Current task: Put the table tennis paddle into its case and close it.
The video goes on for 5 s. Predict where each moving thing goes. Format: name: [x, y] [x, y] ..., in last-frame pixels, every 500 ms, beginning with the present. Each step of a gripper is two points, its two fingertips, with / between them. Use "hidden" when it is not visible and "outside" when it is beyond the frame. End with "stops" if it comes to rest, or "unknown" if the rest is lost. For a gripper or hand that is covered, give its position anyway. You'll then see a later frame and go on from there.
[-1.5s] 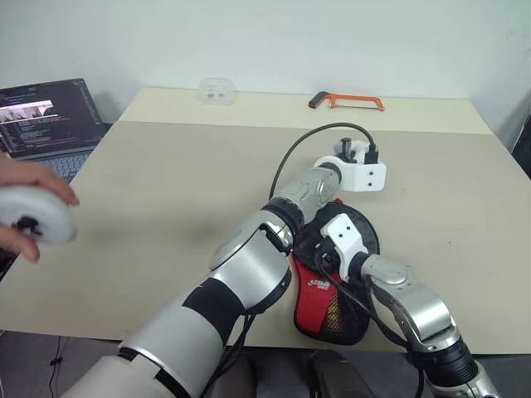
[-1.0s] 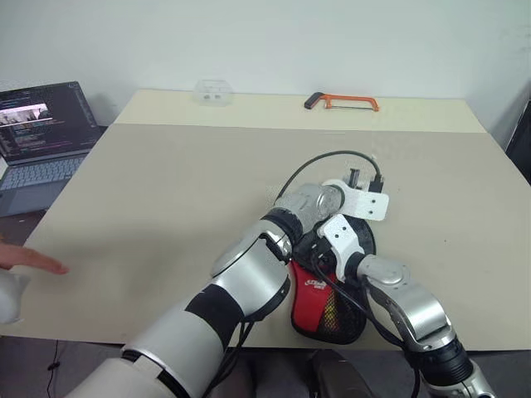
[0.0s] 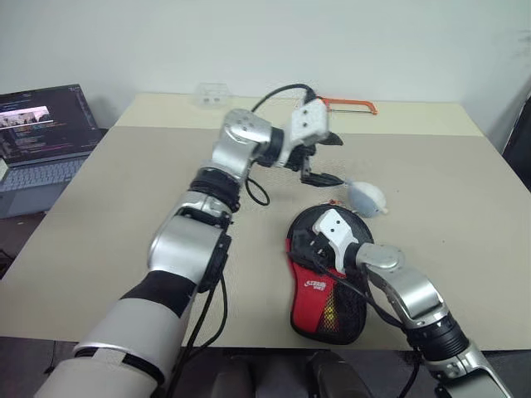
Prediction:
red and black paddle case: [329, 271] [334, 272] [338, 273] [340, 273] [341, 273] [341, 274] [342, 277] [342, 279] [339, 282] [335, 284] [335, 283]
blue-grey plush keychain: [367, 199] [370, 199] [374, 200] [374, 199] [376, 198] [387, 213] [410, 256] [433, 299] [429, 341] [410, 365] [411, 302]
left gripper: [345, 182]/[344, 143] [347, 212]/[343, 179] [349, 242]/[342, 215] [350, 252]/[344, 236] [349, 250]/[345, 241] [349, 251]/[345, 242] [348, 251]/[344, 243] [346, 251]/[343, 243] [348, 250]/[345, 243] [350, 250]/[347, 243] [337, 235]/[321, 213]
right gripper: [295, 242]/[304, 232] [325, 226]/[335, 208] [355, 209]/[366, 184] [363, 208]/[372, 189] [362, 207]/[369, 196] [374, 222]/[380, 211] [399, 269]/[404, 255] [425, 315]/[428, 300] [424, 361]/[427, 344] [410, 386]/[413, 367] [409, 318]/[413, 300]

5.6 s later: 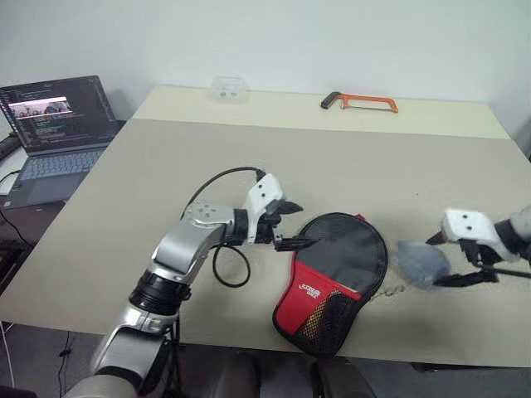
red and black paddle case: [333, 281] [331, 281] [333, 278] [332, 275] [329, 269] [322, 262] [319, 265] [323, 265] [334, 268] stops
blue-grey plush keychain: [422, 264] [417, 260] [415, 258] [410, 253] [402, 247] [400, 246] [402, 247] [405, 249] [419, 255] stops
left gripper: [320, 240]/[304, 209] [288, 245]/[277, 211] [283, 248]/[273, 213] [278, 252]/[269, 215] [274, 255]/[265, 216] [274, 253]/[265, 216] [276, 251]/[266, 214] [284, 245]/[275, 208] [338, 240]/[325, 206] [345, 256]/[340, 240] [348, 258]/[344, 249]
right gripper: [432, 284]/[426, 242] [392, 215]/[398, 182] [367, 219]/[375, 198] [359, 220]/[363, 206] [348, 218]/[351, 211] [333, 211]/[335, 204] [326, 212]/[329, 203] [330, 213]/[337, 192] [373, 201]/[380, 170] [410, 251]/[413, 220] [411, 267]/[414, 236]

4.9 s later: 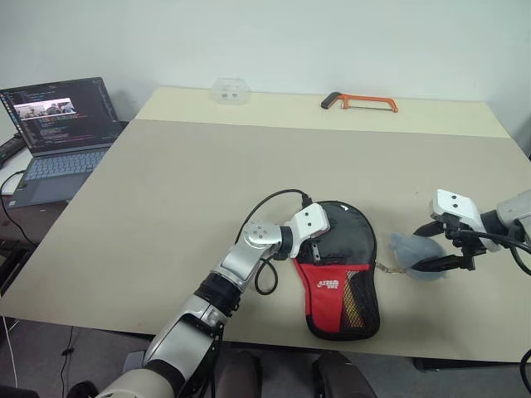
red and black paddle case: [337, 269] [338, 270] [341, 273] [348, 279] [345, 281] [342, 281] [345, 282] [350, 285] stops
blue-grey plush keychain: [419, 256] [421, 265] [429, 290] [437, 313] [432, 318] [425, 312] [430, 316] [437, 325] [442, 339] [440, 384] [437, 369]
left gripper: [348, 257]/[344, 248] [348, 261]/[344, 253] [348, 266]/[345, 258] [348, 264]/[345, 256] [351, 262]/[348, 254] [368, 265]/[364, 258] [375, 269]/[371, 261] [381, 272]/[377, 265] [381, 271]/[378, 265] [381, 271]/[377, 265] [357, 265]/[352, 249]
right gripper: [411, 268]/[413, 234] [412, 264]/[415, 247] [421, 303]/[423, 288] [428, 322]/[430, 306] [423, 326]/[423, 310] [415, 318]/[416, 302] [421, 323]/[421, 307] [430, 336]/[428, 320] [430, 347]/[430, 328] [432, 388]/[430, 378] [432, 363]/[428, 345]

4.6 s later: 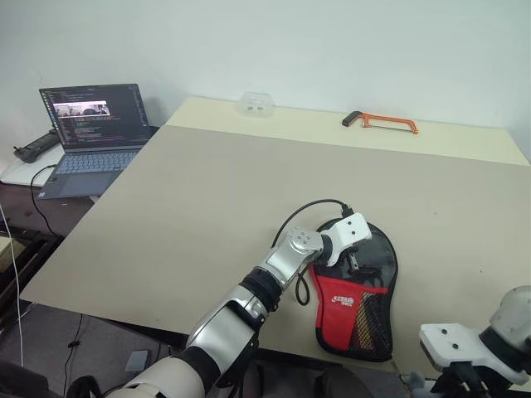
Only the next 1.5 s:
blue-grey plush keychain: [440, 395] [436, 362] [432, 330] [431, 310]
left gripper: [381, 271]/[377, 265] [351, 263]/[346, 245] [322, 255]/[315, 226] [282, 249]/[277, 211]
right gripper: [432, 396]/[430, 390] [432, 354]/[427, 334] [432, 309]/[425, 279] [438, 269]/[433, 235]

